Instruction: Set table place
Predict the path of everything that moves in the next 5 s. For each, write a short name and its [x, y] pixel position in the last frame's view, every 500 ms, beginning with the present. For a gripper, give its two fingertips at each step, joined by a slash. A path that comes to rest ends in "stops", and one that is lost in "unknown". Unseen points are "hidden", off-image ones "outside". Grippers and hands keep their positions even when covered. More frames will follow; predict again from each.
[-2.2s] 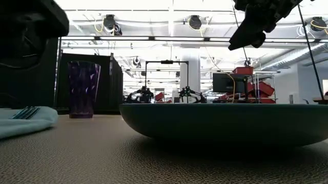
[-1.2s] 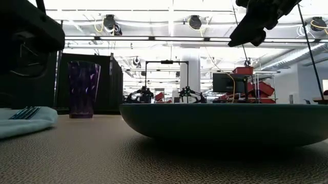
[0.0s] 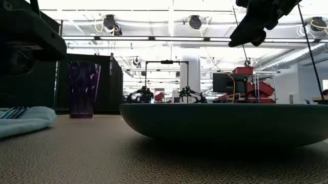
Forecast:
left gripper: outside outside outside outside outside outside outside [14, 104]/[2, 102] [39, 102]/[13, 100] [55, 93]/[33, 89] [70, 83]/[52, 78]
right gripper: [229, 45]/[230, 38] [229, 45]/[230, 38] [230, 46]/[231, 39] [230, 47]/[231, 39] [231, 47]/[232, 39] [231, 47]/[232, 39] [229, 45]/[230, 35] [222, 39]/[224, 28] [203, 38]/[204, 31] [209, 42]/[214, 40] [216, 45]/[224, 50]

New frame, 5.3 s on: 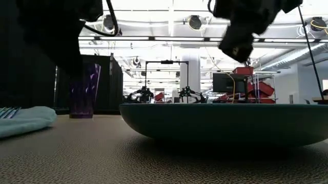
teal plate: [229, 125] [229, 125] [229, 125] [229, 125] [228, 126] [235, 131] [251, 130] [254, 130] [254, 130] [262, 130] [244, 96]
light blue cloth napkin: [24, 121] [24, 121] [24, 121] [24, 121] [23, 121] [26, 122] [31, 122] stops
iridescent metal fork: [8, 113] [8, 113] [8, 113] [8, 113] [7, 113] [11, 113] [25, 114] [28, 114] stops
left gripper: [80, 78]/[64, 72] [118, 78]/[97, 72] [106, 94]/[92, 89] [107, 94]/[94, 90] [106, 94]/[94, 90] [102, 95]/[91, 90] [104, 92]/[95, 89] [106, 90]/[97, 89] [108, 89]/[100, 89] stops
right gripper: [219, 48]/[230, 55] [234, 103]/[246, 103] [232, 115]/[243, 113] [229, 117]/[236, 115] [231, 118]/[237, 116] [252, 118]/[259, 116] [253, 99]/[252, 95] [265, 102]/[261, 97] [280, 111]/[275, 107] [289, 116]/[282, 112] [287, 116]/[281, 112]

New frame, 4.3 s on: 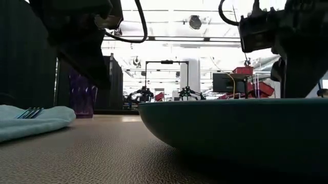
teal plate: [254, 130] [274, 131] [200, 43] [179, 84] [172, 95] [164, 106] stops
right gripper: [290, 117]/[283, 112] [287, 116]/[281, 112] outside outside outside [241, 118]/[236, 115] [241, 97]/[236, 95] outside outside outside outside

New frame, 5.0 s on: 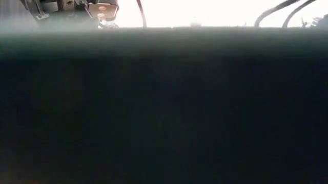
teal plate: [164, 106] [164, 107] [164, 105] [164, 102] [164, 98] [164, 93] stops
left gripper: [104, 86]/[97, 86] [104, 86]/[97, 86] [97, 92]/[89, 92] [90, 97]/[80, 97] outside outside outside outside outside outside outside

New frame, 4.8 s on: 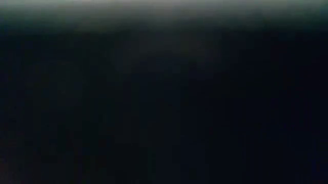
teal plate: [164, 92] [166, 90] [168, 88] [169, 87] [169, 96] [173, 131] [189, 136] [189, 136] [187, 136] [181, 136] [176, 135]
right gripper: outside outside outside outside outside [326, 119]/[321, 116] [322, 117]/[315, 113] outside outside outside outside

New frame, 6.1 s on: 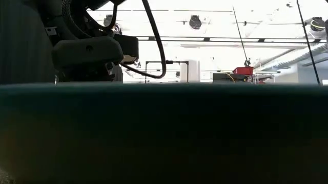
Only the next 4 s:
teal plate: [167, 134] [167, 134] [167, 134] [167, 134] [181, 135] [187, 135] stops
left gripper: [99, 120]/[90, 118] [100, 120]/[91, 118] [101, 119]/[91, 117] [101, 119]/[92, 117] [118, 107]/[110, 105] [131, 89]/[126, 88] [138, 100]/[133, 99] [139, 116]/[131, 114] [137, 117]/[129, 115]
right gripper: outside outside outside outside [291, 64]/[289, 62] [278, 90]/[276, 88] [288, 113]/[282, 111] [320, 117]/[314, 115] [327, 120]/[323, 117]

